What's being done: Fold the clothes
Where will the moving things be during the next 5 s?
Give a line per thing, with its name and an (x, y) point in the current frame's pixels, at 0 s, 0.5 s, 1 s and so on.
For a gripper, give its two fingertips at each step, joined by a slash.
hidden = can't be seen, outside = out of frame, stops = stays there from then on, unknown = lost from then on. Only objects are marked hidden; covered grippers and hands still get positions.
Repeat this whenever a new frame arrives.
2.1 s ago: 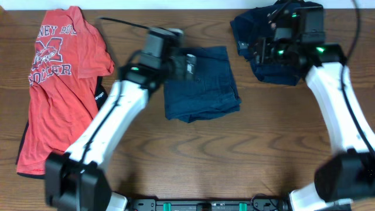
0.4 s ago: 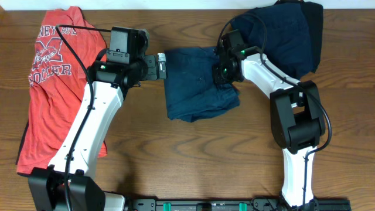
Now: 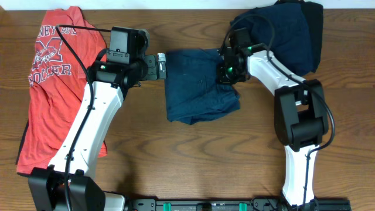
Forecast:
folded navy shorts: (201, 86) (215, 56) (235, 33) (257, 16) (271, 17) (265, 19) (270, 25) (275, 28) (288, 29) (290, 31) (291, 32)
robot's right gripper: (218, 80)/(218, 80) (222, 42)/(222, 42) (235, 3)/(235, 3) outside (297, 2)/(297, 2) (270, 4)/(270, 4) (283, 8)/(283, 8) (292, 15)/(292, 15) (316, 17)/(316, 17) (311, 14)/(337, 19) outside

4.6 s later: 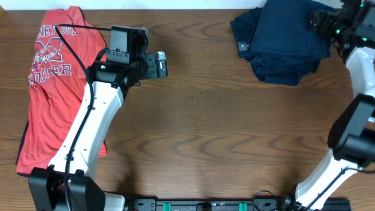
robot's left gripper: (136, 63)/(164, 62) (136, 63)/(164, 62) (136, 64)/(164, 62) (134, 64)/(163, 62) (134, 64)/(162, 62) (134, 64)/(162, 62) (134, 64)/(162, 62) (124, 53)/(156, 52) (118, 52)/(152, 52) (116, 60)/(150, 61) (92, 75)/(128, 76)
robot's right gripper: (313, 11)/(339, 15) outside (280, 18)/(306, 20) (280, 17)/(306, 19) (277, 18)/(306, 20) (283, 50)/(306, 58) (283, 30)/(308, 39) (298, 16)/(332, 19) (307, 32)/(346, 34) (299, 55)/(335, 59) (296, 63)/(332, 68)

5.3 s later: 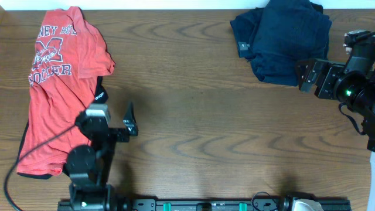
robot's left gripper: (97, 101)/(130, 102) (103, 114)/(134, 115) (101, 118)/(131, 118) stops
robot's right gripper: (296, 63)/(332, 68) (296, 63)/(332, 68) (296, 63)/(332, 68) (296, 63)/(332, 68) (296, 63)/(332, 68) (297, 64)/(334, 68) (282, 87)/(314, 88) (270, 115)/(300, 114) (270, 119)/(300, 117) (272, 118)/(303, 116) (272, 118)/(303, 116)

